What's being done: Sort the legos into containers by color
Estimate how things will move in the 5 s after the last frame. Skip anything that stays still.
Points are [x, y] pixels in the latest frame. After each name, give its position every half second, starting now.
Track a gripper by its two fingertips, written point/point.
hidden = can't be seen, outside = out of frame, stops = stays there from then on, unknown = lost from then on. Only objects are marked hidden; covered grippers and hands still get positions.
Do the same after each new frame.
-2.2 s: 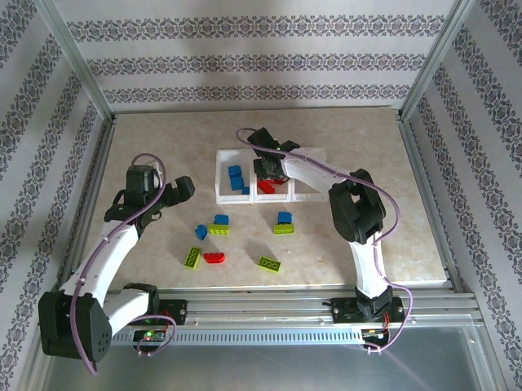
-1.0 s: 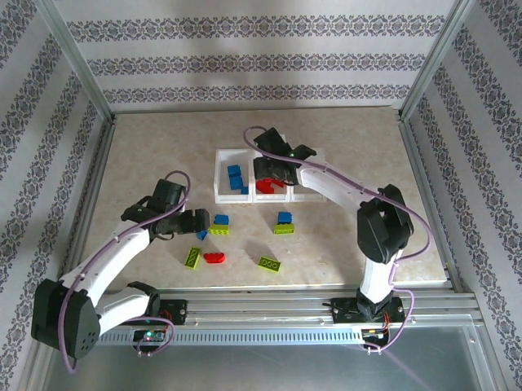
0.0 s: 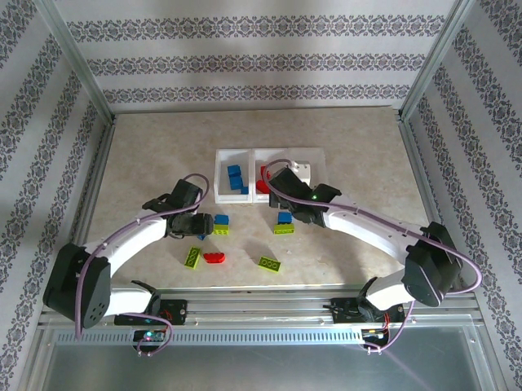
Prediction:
blue lego brick: [201, 232] [201, 229] [200, 225] [199, 222] hidden hidden [227, 187] stops
robot's left gripper: [192, 228]/[208, 228] [196, 228]/[206, 228] [198, 227]/[204, 227] [197, 201]/[203, 201] [213, 177]/[218, 176] [225, 172]/[230, 173] [221, 174]/[232, 176] [217, 169]/[234, 172] [199, 172]/[228, 174] [179, 184]/[210, 183] [179, 185]/[210, 184]
robot's right gripper: [279, 192]/[310, 193] [281, 207]/[311, 211] [279, 213]/[309, 218] [278, 216]/[307, 222] [276, 220]/[305, 227] [274, 222]/[302, 229] [273, 226]/[301, 232] [278, 227]/[302, 233] [284, 228]/[307, 233] [286, 226]/[307, 228] [286, 226]/[304, 228]

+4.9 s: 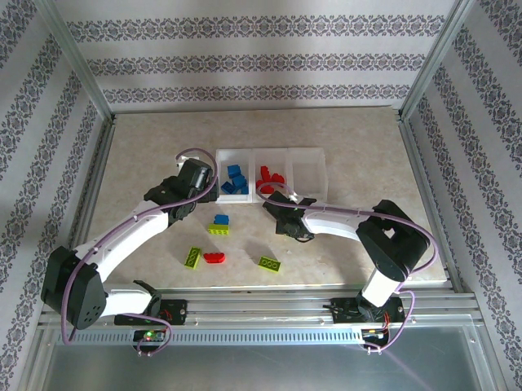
robot's left gripper: [179, 185]/[210, 184] [179, 185]/[210, 184] [179, 187]/[209, 186] [180, 189]/[210, 189] [183, 191]/[213, 191] [196, 208]/[222, 207] [208, 219]/[228, 219] [213, 217]/[230, 218] [218, 217]/[226, 217] [218, 203]/[227, 202] [225, 176]/[233, 176]
robot's right gripper: [286, 226]/[304, 228] [288, 221]/[306, 223] [305, 181]/[323, 184] [304, 171]/[324, 173] [301, 170]/[325, 172] [300, 177]/[330, 181] [303, 195]/[333, 201] [290, 214]/[320, 216] [277, 227]/[307, 226] [262, 257]/[286, 245] [260, 268]/[282, 253]

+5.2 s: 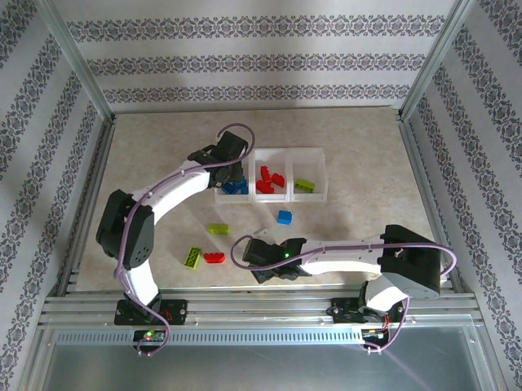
robot's left gripper: [226, 170]/[234, 171] [224, 164]/[232, 165] [221, 157]/[234, 160] [218, 154]/[235, 158] [195, 154]/[225, 158] [169, 167]/[199, 163] [156, 186]/[184, 177] [149, 189]/[178, 178] [147, 191]/[176, 181] stops
robot's right gripper: [259, 268]/[280, 253] [260, 270]/[281, 256] [261, 270]/[281, 256] [262, 267]/[282, 254] [263, 266]/[279, 257] [272, 260]/[282, 255] [282, 233]/[289, 232] [307, 179]/[314, 180] [306, 168]/[314, 169] [300, 170]/[315, 171] [299, 167]/[319, 169]

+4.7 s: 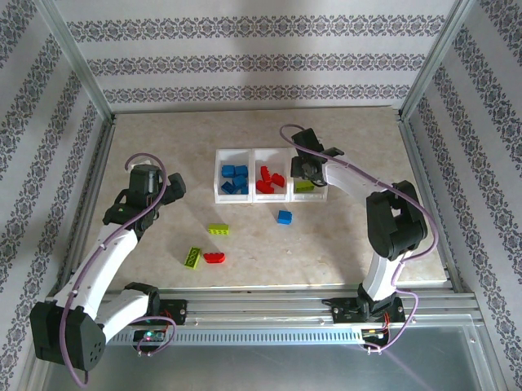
lime green lego brick: [218, 229] [218, 229] hidden hidden hidden hidden hidden hidden hidden [298, 173] [298, 173]
robot's left gripper: [147, 192]/[176, 181] [147, 193]/[176, 182] [146, 195]/[175, 184] [138, 200]/[165, 186] [139, 201]/[166, 186] [140, 201]/[166, 186] [142, 201]/[168, 186] [156, 197]/[183, 185] [202, 195]/[231, 194] [231, 199]/[258, 205] [251, 204]/[274, 212]
robot's right gripper: [299, 169]/[316, 171] [293, 171]/[314, 172] [243, 199]/[263, 193] [216, 227]/[231, 216] [214, 235]/[228, 223] [215, 237]/[225, 229] [227, 230]/[232, 226] [266, 197]/[272, 195] [311, 178]/[316, 179] [300, 167]/[307, 168] [298, 166]/[311, 169]

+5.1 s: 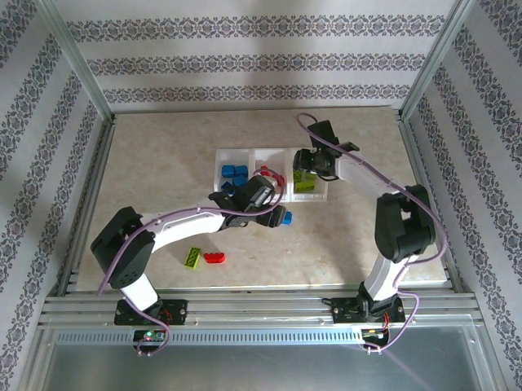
robot's left gripper: [257, 205]/[279, 214] [273, 211]/[293, 220] [275, 210]/[292, 218] [276, 211]/[287, 217] [264, 213]/[275, 219] [230, 178]/[242, 180] [223, 169]/[235, 170] [223, 166]/[238, 168] [212, 159]/[234, 160] [170, 176]/[200, 170] [150, 200]/[178, 188]
robot's right gripper: [300, 164]/[315, 167] [314, 162]/[343, 170] [326, 162]/[355, 172] [327, 166]/[356, 176] [327, 167]/[355, 178] [314, 171]/[344, 179] [291, 181]/[321, 184] [276, 194]/[306, 192] [267, 203]/[297, 198] [231, 237]/[255, 222] [210, 260]/[226, 241]

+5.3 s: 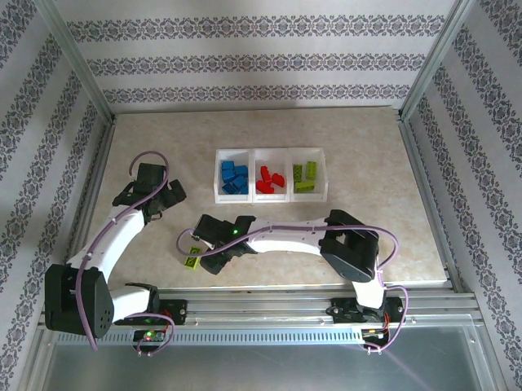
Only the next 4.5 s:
robot's left gripper: [149, 205]/[176, 192] [150, 205]/[176, 191] [150, 204]/[177, 191] [150, 204]/[177, 191] [151, 205]/[178, 191] [152, 205]/[178, 191] [152, 205]/[178, 191] [152, 204]/[178, 191] [145, 204]/[172, 190] [129, 209]/[153, 191]
robot's right gripper: [210, 263]/[224, 244] [210, 268]/[222, 251] [216, 257]/[222, 251] [231, 226]/[235, 223] [257, 179]/[262, 177] [265, 165]/[270, 164] [269, 166]/[277, 164] [266, 163]/[278, 160] [239, 186]/[256, 178] [202, 237]/[227, 220]

